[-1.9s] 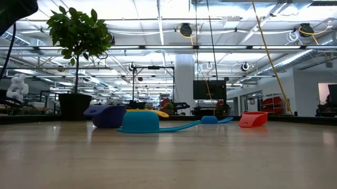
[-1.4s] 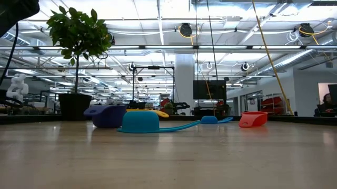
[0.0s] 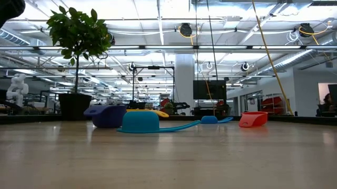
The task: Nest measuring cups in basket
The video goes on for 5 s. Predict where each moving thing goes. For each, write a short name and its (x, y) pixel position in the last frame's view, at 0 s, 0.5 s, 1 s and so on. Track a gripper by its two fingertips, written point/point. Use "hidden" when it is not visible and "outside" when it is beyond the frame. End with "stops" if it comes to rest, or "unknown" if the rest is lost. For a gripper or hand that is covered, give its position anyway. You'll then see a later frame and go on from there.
robot's right gripper: outside outside outside outside outside outside outside outside outside outside (122, 1)/(130, 24)

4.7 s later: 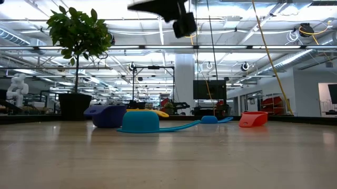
robot's left gripper: outside outside (72, 18)/(73, 16) (57, 25)/(57, 23) (47, 28)/(47, 27) (44, 30)/(44, 29) (44, 30)/(43, 29) (43, 31)/(43, 29) (40, 48)/(40, 47) (37, 86)/(38, 84) (61, 114)/(63, 114)
robot's right gripper: outside/(129, 6) (123, 6)/(131, 29) (123, 39)/(137, 62) (116, 73)/(132, 95) (96, 79)/(113, 102) (91, 95)/(107, 116) (95, 99)/(105, 112) (98, 100)/(99, 101) (92, 87)/(93, 90) (108, 77)/(112, 81) (126, 57)/(129, 62)

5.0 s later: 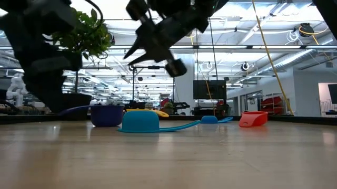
purple measuring cup: (100, 115) (104, 115) (107, 115) (110, 115) (111, 115) (111, 115) (111, 115) (111, 115) (114, 113) (115, 103) (103, 71)
robot's left gripper: (61, 114)/(63, 114) (97, 100)/(99, 96) (83, 111)/(86, 108) (87, 103)/(91, 100) (89, 98)/(93, 95) (86, 99)/(91, 96) (91, 96)/(95, 92) (91, 96)/(96, 92) (92, 96)/(96, 92) (91, 91)/(96, 86) (84, 59)/(87, 52)
robot's right gripper: (126, 57)/(129, 62) (161, 69)/(166, 73) (149, 73)/(163, 88) (154, 74)/(168, 91) (134, 77)/(149, 96) (133, 88)/(147, 105) (138, 105)/(150, 124) (131, 103)/(142, 123) (128, 106)/(130, 112) (125, 103)/(125, 104) (119, 71)/(119, 72)

